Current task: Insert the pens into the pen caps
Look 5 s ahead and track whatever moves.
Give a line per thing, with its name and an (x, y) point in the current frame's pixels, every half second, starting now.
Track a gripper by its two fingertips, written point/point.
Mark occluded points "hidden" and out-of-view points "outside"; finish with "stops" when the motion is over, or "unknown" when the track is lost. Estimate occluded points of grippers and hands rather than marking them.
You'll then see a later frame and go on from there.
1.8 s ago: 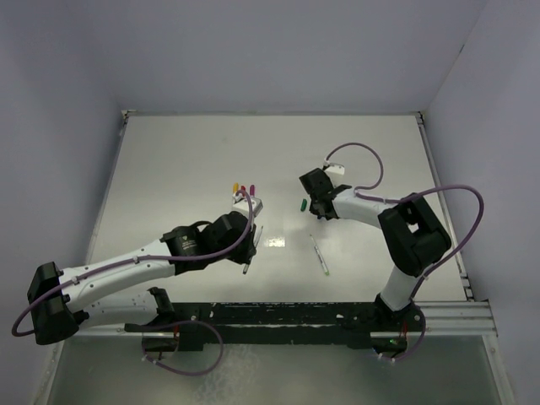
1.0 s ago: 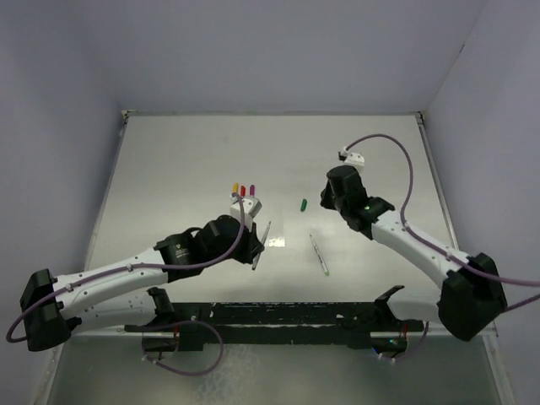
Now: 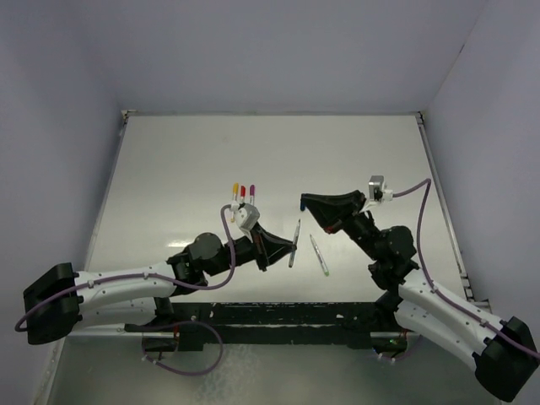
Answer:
white pen with blue tip: (294, 243) (296, 240) (295, 237) (295, 237) (294, 237) (294, 237) (294, 237) (292, 236) (291, 235) stops
blue pen cap: (302, 203) (302, 203) (301, 207) (300, 207) (300, 207) (301, 205) (298, 205) (296, 206) (292, 211) (289, 215) (289, 215)
robot's left gripper: (296, 245)/(296, 245) (297, 240)/(297, 240) (297, 240)/(297, 240) (296, 239)/(296, 239) (296, 240)/(296, 240) (296, 240)/(296, 240) (296, 240)/(296, 240) (293, 238)/(293, 238) (292, 237)/(292, 237) (289, 234)/(289, 234) (288, 234)/(288, 234)
robot's right gripper: (304, 196)/(304, 195) (305, 197)/(306, 195) (303, 201)/(303, 199) (302, 201)/(303, 200) (301, 201)/(302, 200) (302, 199)/(303, 198) (299, 199)/(300, 198) (299, 200)/(299, 199) (292, 205)/(293, 204) (289, 210)/(290, 209) (288, 213)/(289, 212)

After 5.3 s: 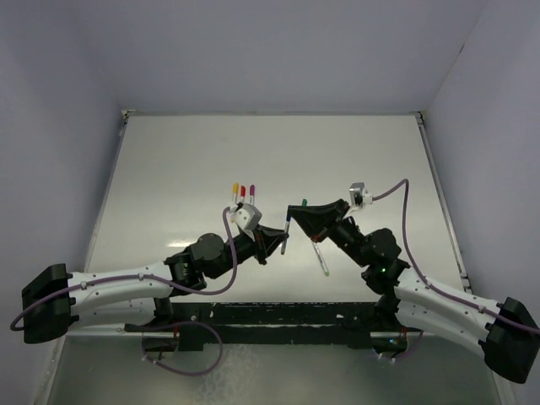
white pen with blue tip: (286, 233) (283, 230) (279, 226) (268, 187) (263, 191) (263, 198) (265, 206) (264, 209) stops
blue pen cap: (289, 213) (283, 213) (280, 208) (259, 170) (259, 172) (264, 178) hidden hidden hidden hidden (265, 194)
robot's left gripper: (287, 230)/(287, 230) (284, 228)/(284, 228) (280, 224)/(280, 224) (270, 188)/(270, 188) (271, 191)/(271, 191) (268, 200)/(268, 200) (266, 204)/(266, 204) (265, 209)/(266, 209) (261, 209)/(265, 209) (265, 195)/(271, 195) (287, 234)/(295, 237)
robot's right gripper: (287, 212)/(288, 211) (279, 213)/(280, 212) (278, 211)/(279, 210) (279, 246)/(279, 246) (297, 231)/(318, 228) (321, 228)/(352, 232) (323, 228)/(353, 233) (322, 228)/(353, 233) (322, 229)/(353, 233) (323, 228)/(349, 231) (334, 218)/(353, 222)

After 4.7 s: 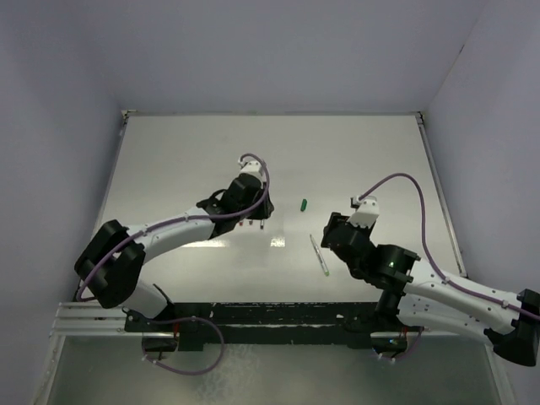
white pen with green tip: (319, 255) (319, 255) (319, 255) (319, 255) (318, 255) (312, 252) (303, 240) (296, 234) (289, 228) (281, 225) (272, 228)
robot's left gripper: (268, 208)/(274, 208) (287, 238)/(296, 240) (272, 248)/(281, 250) (266, 247)/(275, 249) (264, 249)/(274, 250) (263, 248)/(272, 250) (266, 248)/(277, 252) (281, 239)/(291, 244) (283, 234)/(292, 240) (288, 233)/(288, 233) (277, 238)/(277, 238)
robot's right gripper: (326, 227)/(347, 230) (331, 226)/(345, 228) (318, 242)/(329, 240) (308, 247)/(318, 244) (311, 245)/(318, 243) (311, 246)/(312, 245) (299, 222)/(300, 221) (286, 209)/(287, 209) (285, 209)/(285, 209) (283, 211)/(284, 211) (286, 207)/(298, 205)

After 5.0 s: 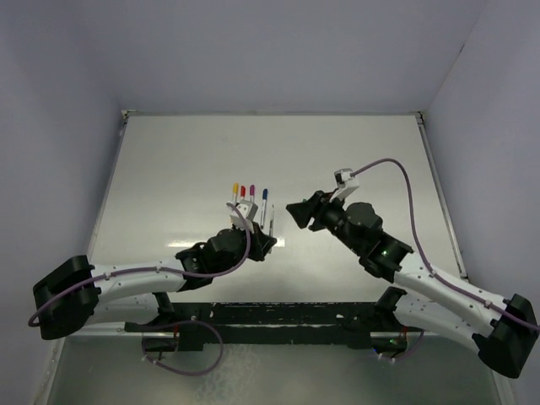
white pen with green tip: (272, 228) (265, 239) (267, 240) (267, 240) (267, 240) (266, 240) (268, 240) (270, 240) (285, 234) (290, 230) (292, 230)
green pen cap: (304, 205) hidden (304, 205) (304, 205) (304, 205) (304, 205) (303, 201) (301, 195) stops
robot's left gripper: (275, 239)/(275, 239) (266, 250)/(266, 250) (268, 250)/(268, 250) (268, 251)/(268, 251) (268, 251)/(268, 251) (267, 252)/(267, 252) (262, 254)/(262, 254) (272, 251)/(272, 251) (291, 244)/(291, 244) (296, 240)/(296, 240) (297, 241)/(297, 241)
robot's right gripper: (288, 205)/(301, 203) (304, 205)/(311, 205) (298, 201)/(308, 202) (300, 204)/(310, 204) (301, 202)/(309, 203) (305, 202)/(307, 202) (305, 206)/(308, 206) (301, 192)/(303, 192) (300, 187)/(301, 186) (300, 191)/(301, 190) (299, 191)/(299, 190)

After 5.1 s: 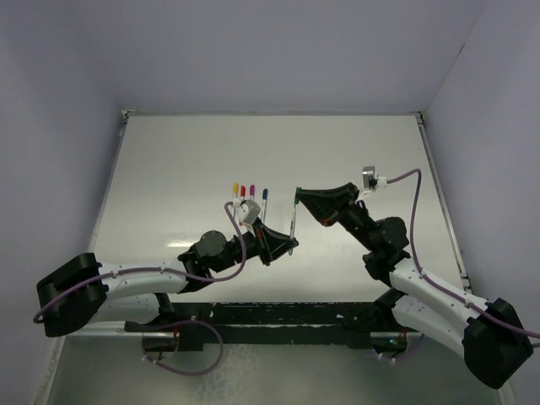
white pen with green tip: (293, 230) (293, 229) (292, 228) (290, 227) (287, 227) (283, 227) (280, 227) hidden hidden hidden (280, 207)
green pen cap: (298, 196) (295, 197) (295, 199) (290, 204) (287, 206) (283, 206) (281, 207) hidden hidden hidden hidden
robot's left gripper: (297, 241)/(297, 241) (298, 241)/(298, 241) (298, 241)/(298, 241) (296, 237)/(296, 237) (293, 236)/(293, 236) (288, 233)/(288, 233) (283, 233)/(283, 233) (282, 213)/(282, 213) (280, 216)/(280, 216) (278, 211)/(279, 211) (275, 212)/(280, 213)
robot's right gripper: (298, 192)/(299, 191) (296, 194)/(297, 193) (295, 195)/(296, 194) (291, 202)/(291, 200) (286, 207)/(287, 205) (280, 208)/(281, 207) (277, 210)/(279, 209) (281, 213)/(293, 207) (312, 204)/(338, 207) (320, 214)/(346, 219) (322, 218)/(348, 224)

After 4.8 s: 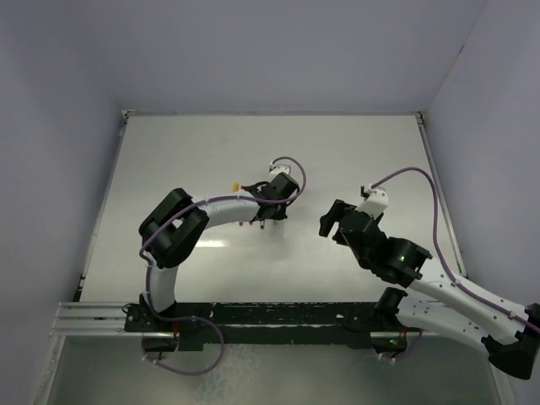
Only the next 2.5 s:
robot's left gripper: (276, 212)/(279, 213) (275, 212)/(282, 213) (274, 190)/(288, 192) (230, 198)/(259, 200) (187, 208)/(217, 204) (184, 215)/(213, 208)
robot's right gripper: (323, 217)/(348, 223) (322, 218)/(348, 224) (333, 219)/(361, 228) (365, 211)/(395, 227) (388, 205)/(412, 225) (387, 198)/(411, 218)

